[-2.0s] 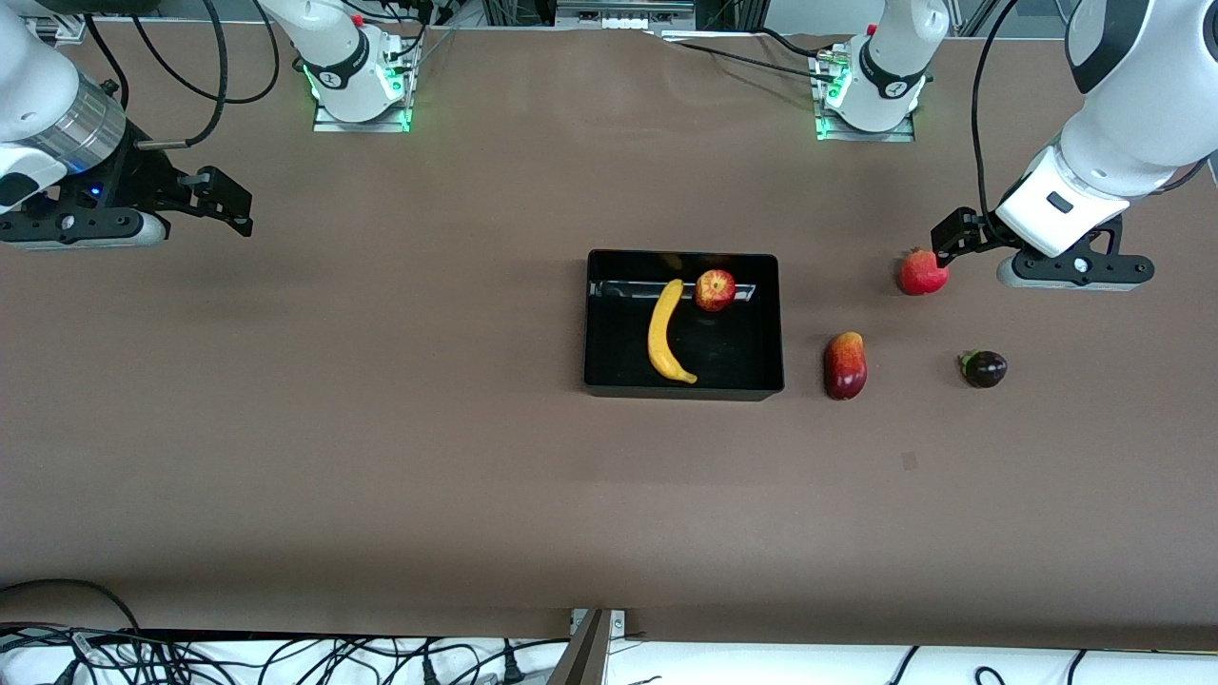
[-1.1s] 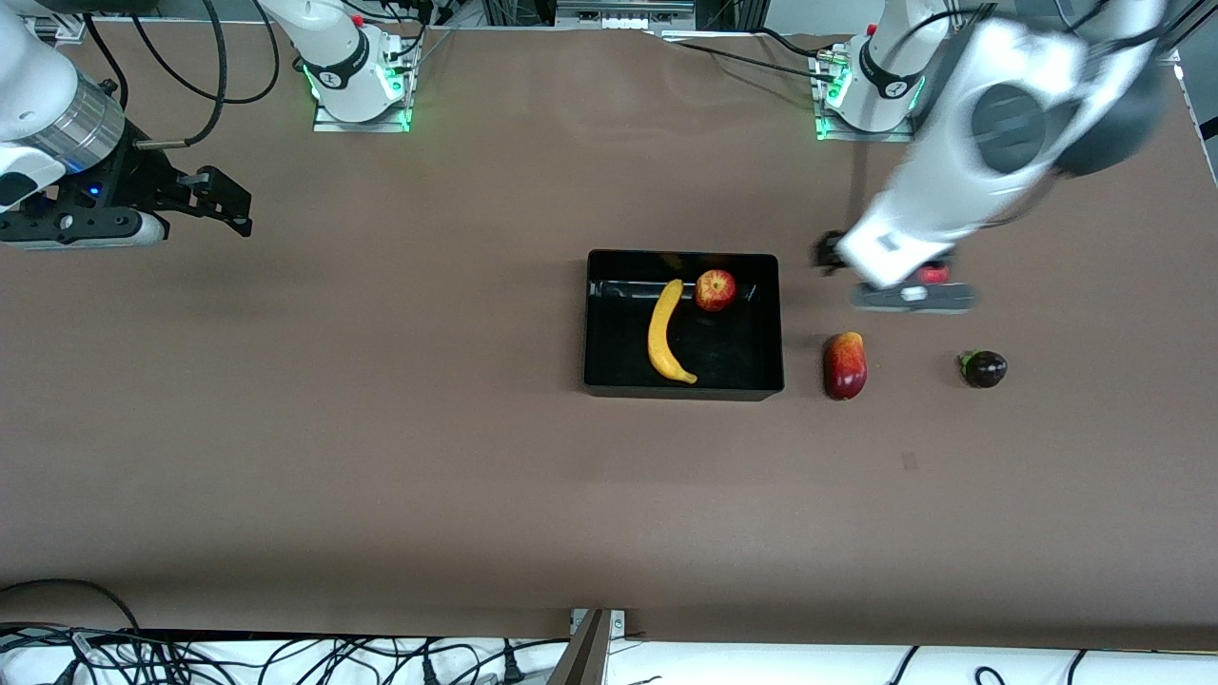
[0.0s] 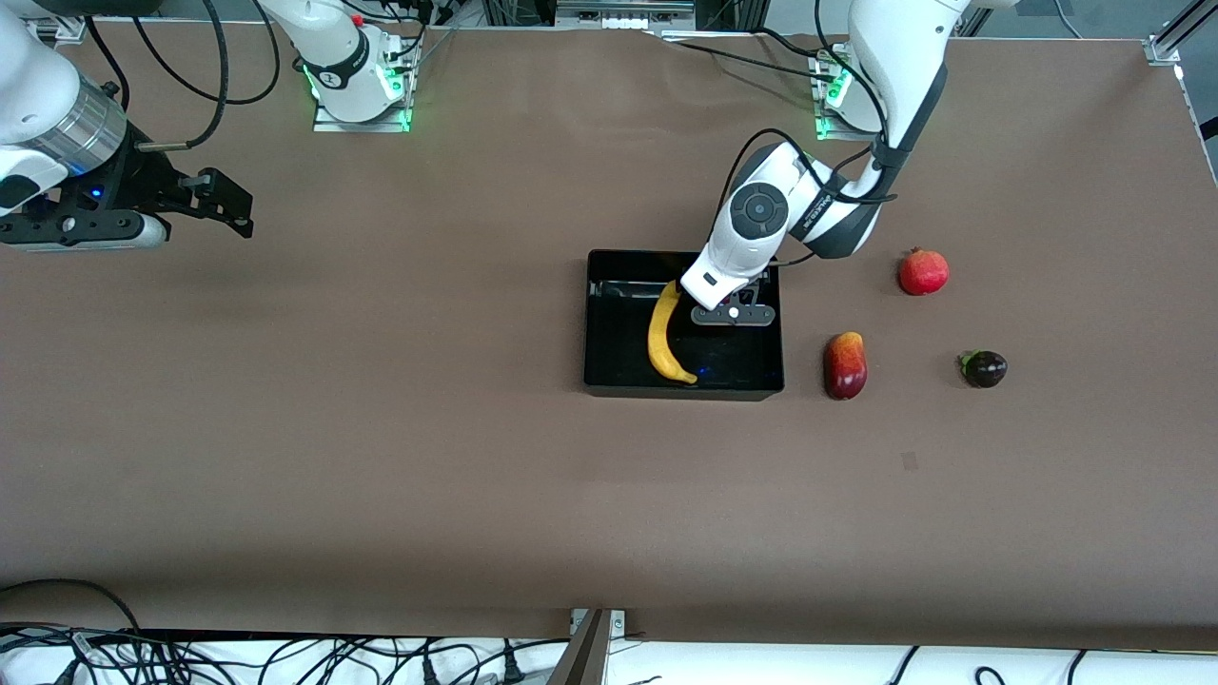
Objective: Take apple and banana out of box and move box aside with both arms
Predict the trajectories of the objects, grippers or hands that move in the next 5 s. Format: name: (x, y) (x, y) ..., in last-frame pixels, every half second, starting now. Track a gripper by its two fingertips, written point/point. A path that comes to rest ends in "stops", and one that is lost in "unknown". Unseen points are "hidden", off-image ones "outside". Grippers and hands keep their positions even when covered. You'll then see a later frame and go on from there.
yellow banana: (664, 333) (664, 333) (664, 333) (664, 333) (664, 333) (664, 333) (664, 333) (667, 333) (670, 333) (745, 338) (824, 343)
robot's left gripper: (692, 294)/(740, 294) (700, 291)/(732, 291) (772, 269)/(811, 272) (818, 263)/(852, 271) (806, 274)/(850, 286) (757, 283)/(815, 286) (656, 316)/(708, 319) (636, 317)/(683, 322) (649, 321)/(666, 323) (679, 320)/(698, 321) (770, 322)/(790, 324)

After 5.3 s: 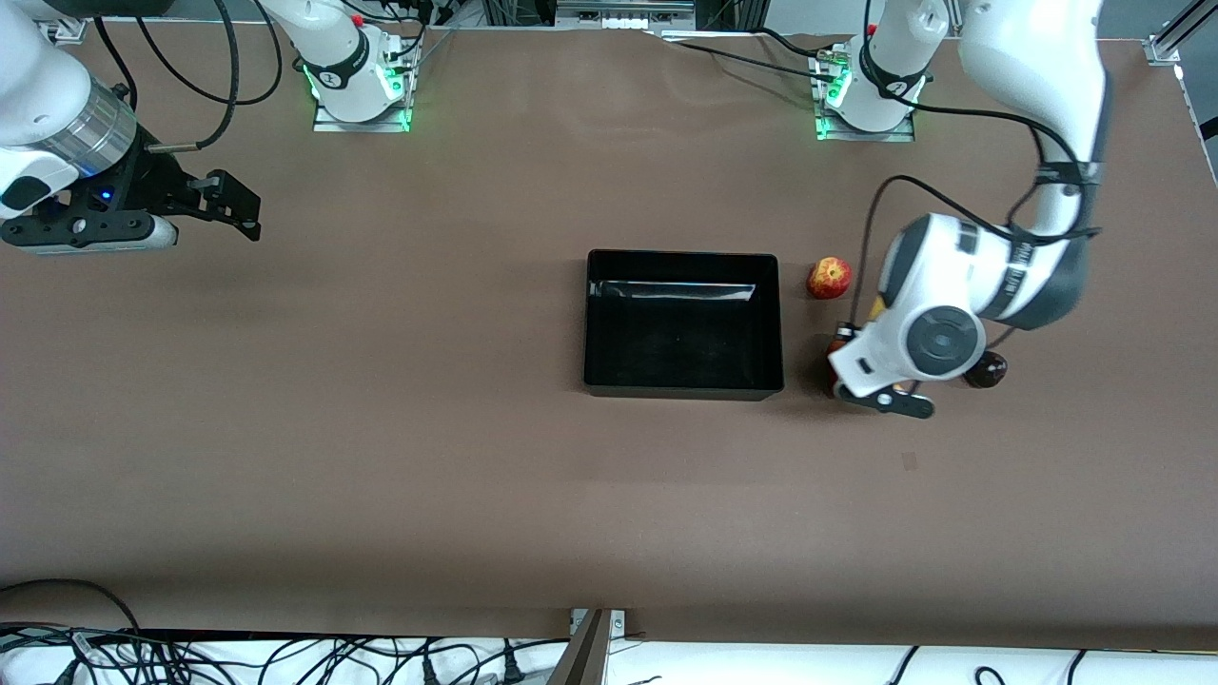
yellow banana: (875, 346) (891, 360) (907, 373) stops
black box: (683, 323) (683, 323) (683, 323) (683, 323) (683, 323) (635, 339) (581, 355) (527, 372) (429, 369) (377, 363) (381, 360)
robot's left gripper: (863, 337)/(884, 341) (908, 363)/(927, 370) (904, 359)/(958, 378) (946, 285)/(1019, 292) (985, 256)/(1059, 254) stops
robot's right gripper: (179, 239)/(254, 234) (181, 249)/(255, 245) (253, 262)/(322, 252) (444, 296)/(504, 288) (555, 296)/(607, 294) (587, 304)/(606, 304) (581, 326)/(583, 326) (438, 365)/(442, 364) (288, 363)/(291, 363) stops

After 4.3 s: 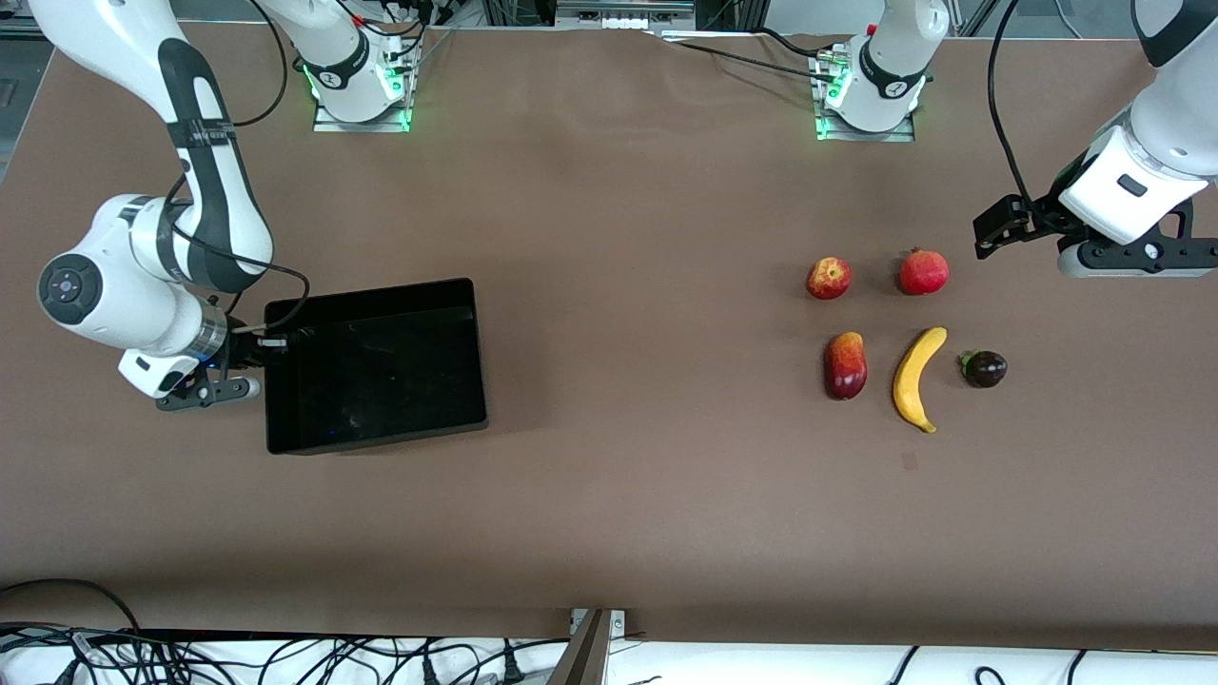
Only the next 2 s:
robot's right gripper: (279, 363)/(282, 363) (291, 358)/(293, 357) (273, 362)/(305, 356) (211, 330)/(268, 315) (170, 264)/(238, 245)

